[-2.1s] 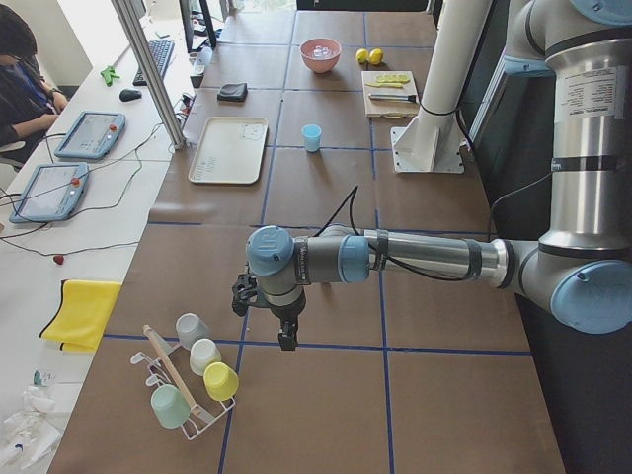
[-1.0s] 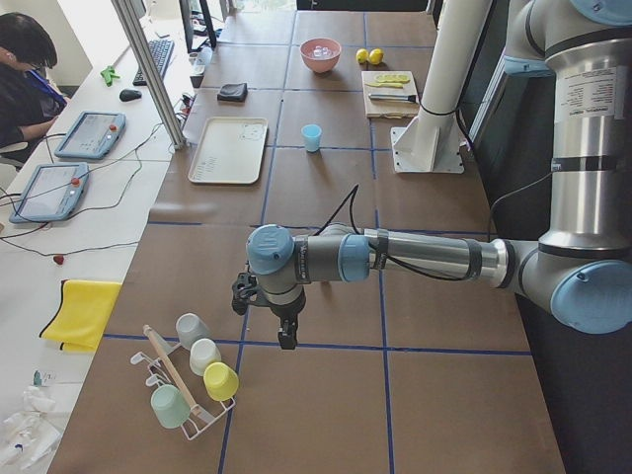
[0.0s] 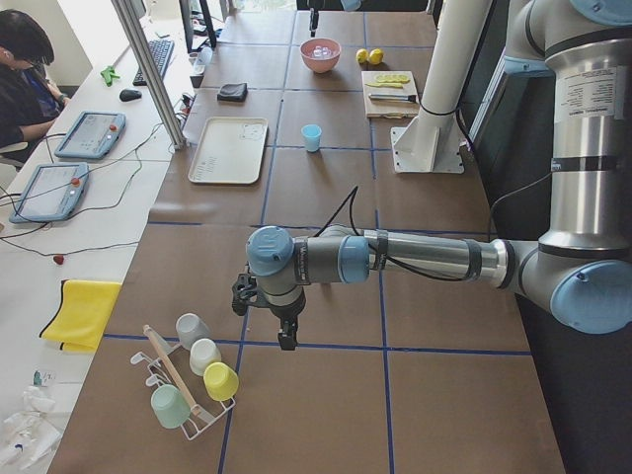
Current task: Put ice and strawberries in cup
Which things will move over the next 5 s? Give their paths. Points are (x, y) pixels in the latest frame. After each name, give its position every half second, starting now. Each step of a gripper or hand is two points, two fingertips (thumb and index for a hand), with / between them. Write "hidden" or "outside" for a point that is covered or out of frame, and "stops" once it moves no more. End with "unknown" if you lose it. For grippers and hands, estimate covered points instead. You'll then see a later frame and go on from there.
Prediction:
clear ice cube: (325, 51) (325, 51) (325, 51) (325, 51) (325, 50) (326, 50) (322, 52) (312, 57) (303, 62) (306, 85) (309, 109)
robot's right gripper: (312, 35)/(311, 29) (318, 43)/(318, 36) (322, 48)/(321, 40) (325, 50)/(324, 43) (325, 51)/(325, 45) (325, 50)/(325, 48) (322, 41)/(322, 39) (313, 39)/(312, 37) (302, 61)/(301, 58) (301, 95)/(302, 91) (306, 120)/(306, 116)

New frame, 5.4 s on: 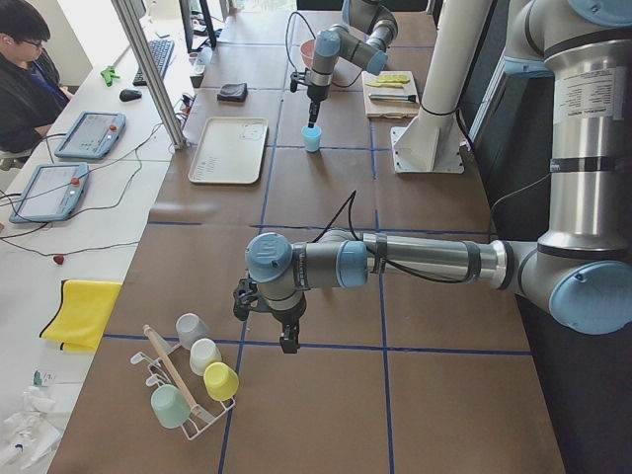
robot's right gripper: (309, 125)/(310, 121) (310, 126)/(311, 121) (307, 124)/(309, 110) (292, 88)/(293, 75) (290, 39)/(286, 29) (299, 23)/(293, 15) (309, 23)/(303, 15) (313, 26)/(307, 19) (318, 38)/(310, 30) (320, 42)/(312, 35) (322, 46)/(315, 38)

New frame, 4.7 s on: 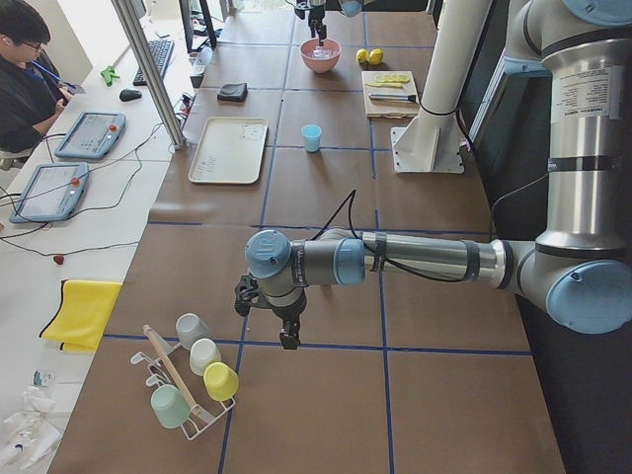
clear ice cube: (320, 50) (320, 50) (320, 50) (320, 50) (319, 49) (314, 39) (309, 32) (304, 40) (299, 47) (302, 71) (309, 101)
hand on the right: (61, 101)/(65, 105) (64, 103)/(68, 106) (66, 101)/(71, 103) (68, 98)/(75, 100) (70, 94)/(79, 97) (78, 91)/(85, 94) (84, 88)/(90, 92) (84, 87)/(92, 90) (84, 86)/(93, 88) (83, 84)/(92, 87) (80, 82)/(89, 85)
robot's right gripper: (321, 44)/(313, 36) (322, 47)/(315, 40) (323, 48)/(316, 41) (321, 48)/(317, 44) (320, 48)/(318, 45) (317, 42)/(315, 40) (309, 27)/(306, 25) (305, 24)/(303, 22) (297, 39)/(296, 37) (299, 74)/(298, 71) (308, 100)/(308, 97)

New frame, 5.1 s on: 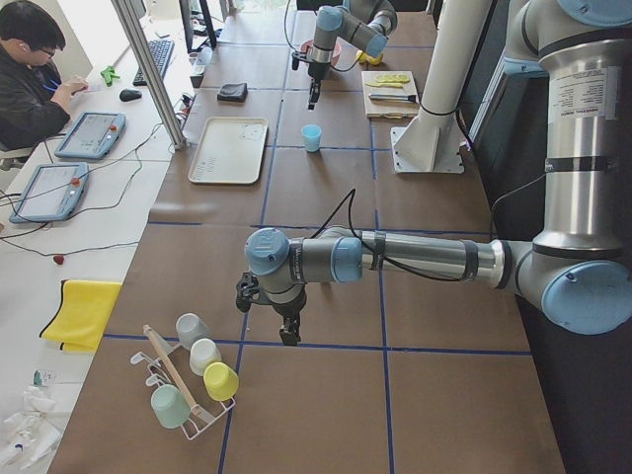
robot's right gripper: (309, 107)/(309, 104) (312, 125)/(312, 121) (312, 126)/(312, 122) (312, 126)/(312, 119) (312, 127)/(311, 113) (305, 115)/(304, 102) (301, 78)/(297, 67) (302, 51)/(294, 42) (311, 38)/(302, 30) (317, 38)/(309, 30) (317, 40)/(309, 33)

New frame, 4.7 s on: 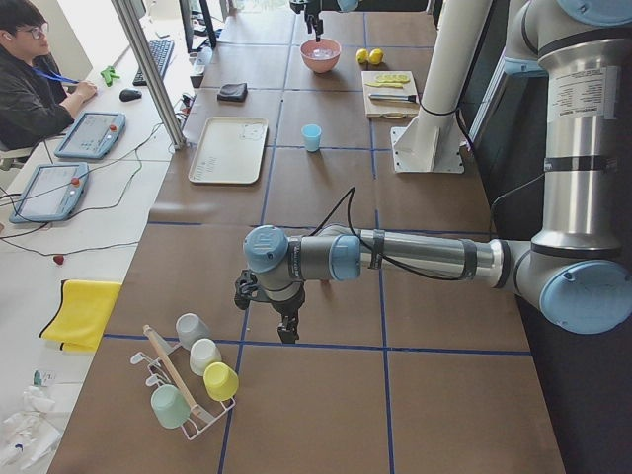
clear ice cube: (319, 53) (319, 53) (319, 53) (319, 53) (319, 53) (319, 53) (319, 53) (317, 51) (316, 49) (313, 45) (304, 34)
hand on the right: (91, 85)/(97, 90) (91, 85)/(97, 90) (91, 85)/(97, 90) (91, 85)/(97, 89) (91, 85)/(97, 89) (91, 85)/(97, 89) (87, 81)/(94, 85) (85, 78)/(93, 82) (83, 76)/(92, 79) (83, 74)/(91, 78) (87, 78)/(95, 83)
robot's right gripper: (317, 39)/(309, 31) (316, 42)/(309, 34) (314, 49)/(307, 41) (315, 51)/(309, 43) (318, 52)/(311, 44) (320, 53)/(313, 45) (320, 53)/(314, 46) (318, 53)/(315, 49) (318, 52)/(315, 50) (312, 42)/(310, 40) (303, 31)/(301, 28)

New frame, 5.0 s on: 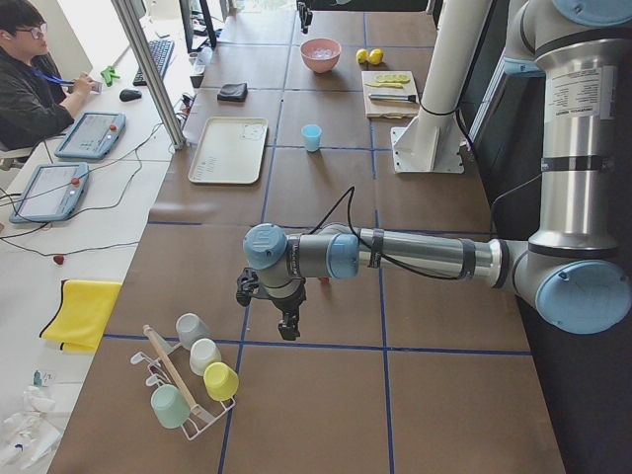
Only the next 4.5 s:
clear ice cube: (304, 33) (301, 53) (304, 81) (309, 110) hidden hidden hidden hidden hidden hidden
hand on the right: (87, 78)/(95, 83) (90, 81)/(97, 87) (67, 73)/(72, 73) (41, 63)/(44, 58) (32, 60)/(35, 53) stops
robot's left gripper: (297, 334)/(303, 301) (296, 334)/(303, 301) (296, 334)/(303, 301) (296, 334)/(303, 301) (297, 334)/(303, 301) (297, 334)/(303, 301) (296, 333)/(303, 300) (294, 330)/(301, 297) (279, 316)/(288, 284) (265, 303)/(276, 272)
robot's right gripper: (304, 31)/(302, 29) (299, 51)/(298, 48) (305, 92)/(305, 89) (308, 116)/(308, 112) (312, 122)/(312, 118) (312, 125)/(313, 116) (307, 121)/(308, 108) (284, 92)/(285, 80) (272, 48)/(269, 39) (284, 15)/(278, 6)

